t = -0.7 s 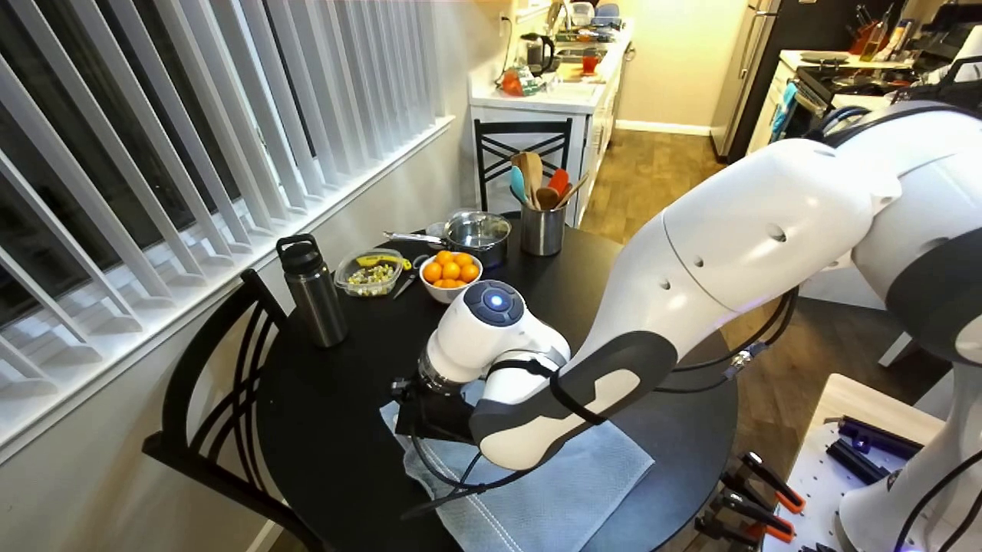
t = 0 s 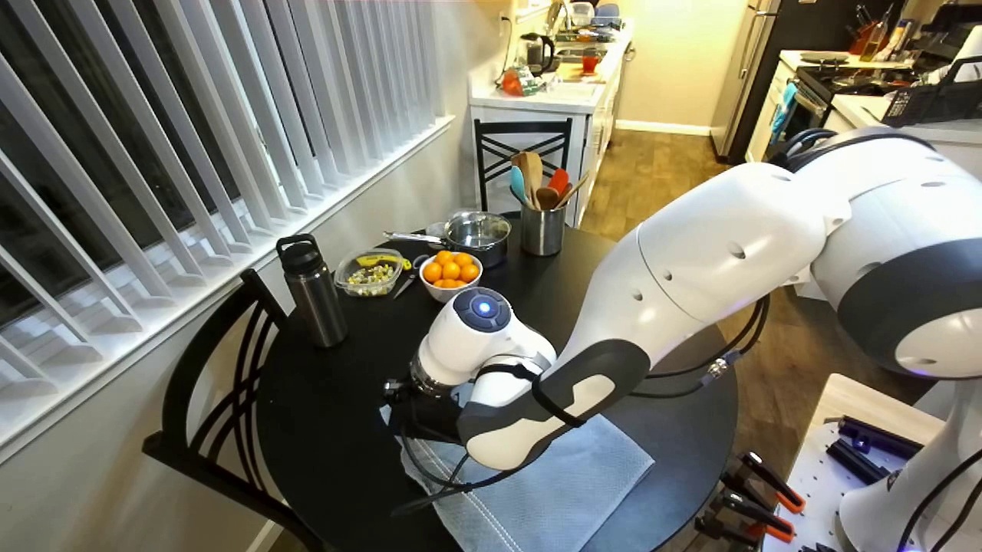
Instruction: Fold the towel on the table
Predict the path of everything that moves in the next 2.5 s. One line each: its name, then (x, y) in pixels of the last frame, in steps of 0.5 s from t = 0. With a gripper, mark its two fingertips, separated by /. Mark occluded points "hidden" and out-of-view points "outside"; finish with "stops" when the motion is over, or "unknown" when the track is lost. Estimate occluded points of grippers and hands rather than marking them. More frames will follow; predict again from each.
gripper: (413, 414)/(403, 412) (417, 421)/(383, 414) (432, 450)/(383, 446) (486, 446)/(436, 444) (527, 416)/(479, 414) (541, 396)/(493, 392)

